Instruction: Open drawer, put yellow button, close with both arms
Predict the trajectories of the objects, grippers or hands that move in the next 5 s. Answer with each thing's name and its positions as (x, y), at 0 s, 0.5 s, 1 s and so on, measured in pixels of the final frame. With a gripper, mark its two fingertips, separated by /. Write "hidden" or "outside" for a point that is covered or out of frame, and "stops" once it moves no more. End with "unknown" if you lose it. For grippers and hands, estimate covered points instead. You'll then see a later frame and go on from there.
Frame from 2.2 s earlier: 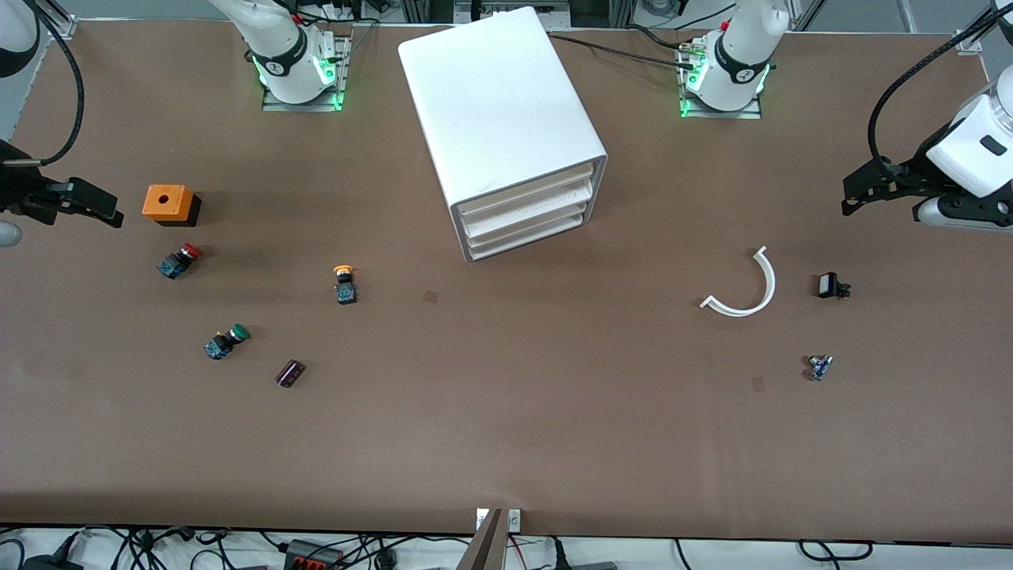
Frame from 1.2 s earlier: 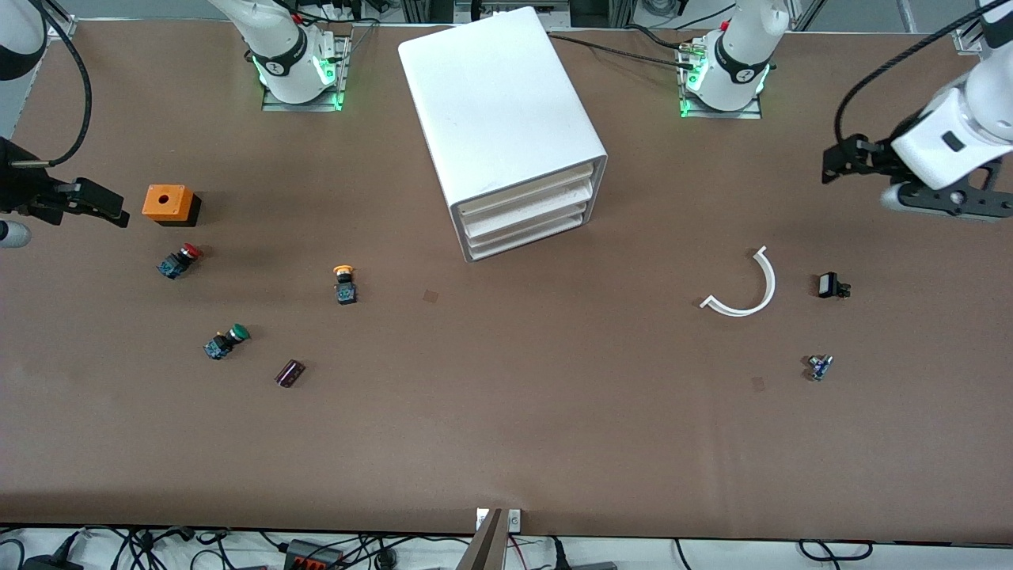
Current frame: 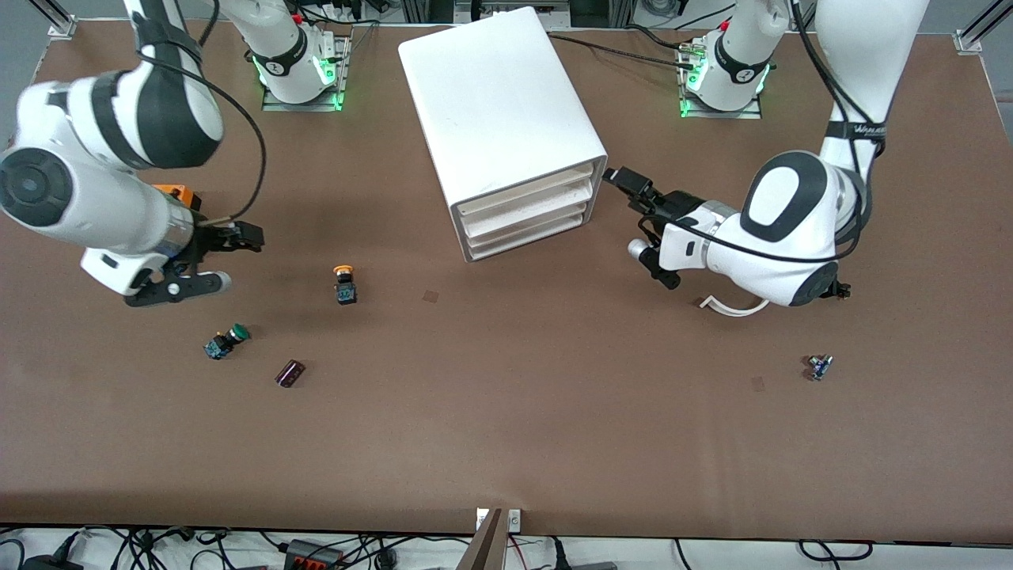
yellow push button: (345, 285) (345, 285) (345, 285) (345, 285) (345, 285) (345, 285) (342, 286) (331, 288) (321, 291) (363, 270) (416, 251)
white drawer: (503, 131) (503, 131) (503, 131) (503, 131) (508, 143) (527, 190) (546, 233) stops
robot's left gripper: (605, 175)/(628, 201) (579, 184)/(584, 207) (568, 180)/(571, 198) (553, 172)/(556, 183) (555, 184)/(556, 187) (579, 235)/(580, 239) (599, 271)/(602, 279) (606, 263)/(618, 287) (641, 251)/(675, 275) (699, 270)/(749, 298) (771, 297)/(836, 315)
robot's right gripper: (202, 257)/(256, 247) (257, 286)/(304, 275) (287, 295)/(330, 284) (311, 299)/(352, 288) (321, 295)/(362, 286) (324, 293)/(362, 285) (329, 292)/(357, 286) (335, 295)/(352, 292) (312, 301)/(332, 298) (335, 283)/(357, 286) (410, 248)/(430, 259)

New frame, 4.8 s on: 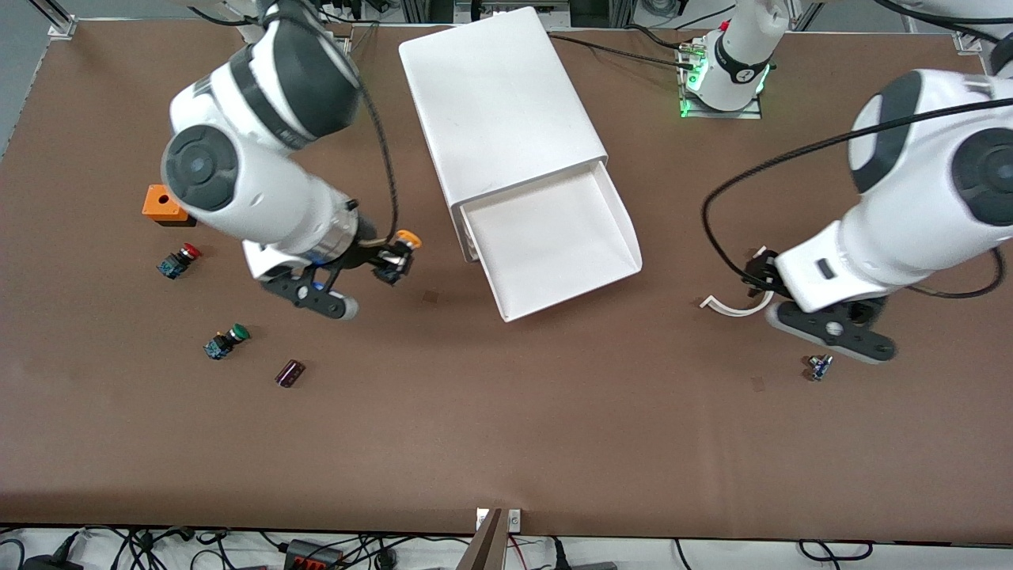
yellow push button: (397, 253) (460, 247) (523, 241) (546, 246) stops
robot's left gripper: (753, 292)/(814, 315) (779, 288)/(846, 302) (794, 221)/(859, 230) (812, 214)/(875, 212) (843, 222)/(905, 219) (840, 223)/(902, 221) (839, 223)/(900, 221) (839, 223)/(900, 221) (837, 223)/(898, 221) (794, 242)/(850, 239) (713, 308)/(764, 300)
robot's right gripper: (384, 259)/(405, 267) (474, 235)/(490, 250) (523, 234)/(535, 251) (536, 241)/(544, 260) (540, 241)/(547, 260) (542, 231)/(553, 260) (533, 227)/(548, 271) (511, 238)/(523, 286) (430, 246)/(456, 291) (325, 275)/(365, 308) (225, 289)/(272, 309)

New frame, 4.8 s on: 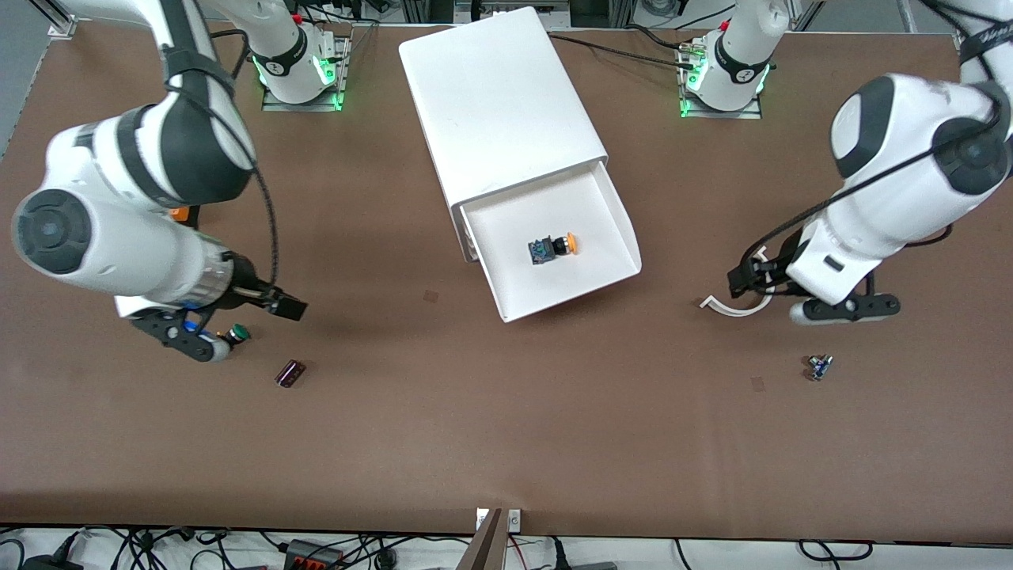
yellow push button: (552, 249) (552, 249) (552, 249) (552, 249) (547, 239) (532, 203) hidden hidden hidden hidden hidden
white drawer: (546, 233) (546, 233) (546, 233) (546, 233) (541, 223) (526, 187) (513, 155) (505, 136) stops
robot's left gripper: (732, 293)/(785, 289) (649, 324)/(697, 312) (595, 321)/(640, 307) (568, 313)/(613, 299) (556, 299)/(602, 287) (534, 252)/(579, 244) (524, 226)/(569, 220) (522, 214)/(567, 208) (519, 208)/(564, 202) (556, 252)/(605, 245) (681, 291)/(736, 291)
robot's right gripper: (255, 284)/(300, 308) (161, 300)/(212, 311) (78, 288)/(133, 297) (12, 259)/(77, 264) (37, 240)/(99, 245) (44, 222)/(107, 227) (45, 222)/(108, 226) (48, 222)/(112, 226) stops

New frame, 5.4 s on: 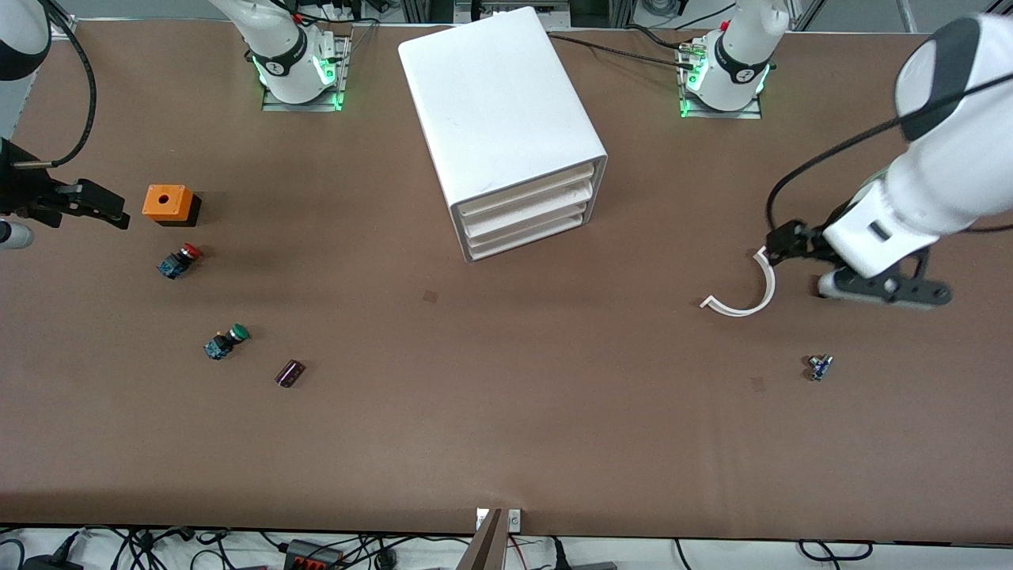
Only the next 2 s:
robot's left gripper: (773, 258)/(834, 267) (826, 221)/(890, 225) (819, 217)/(883, 222) stops

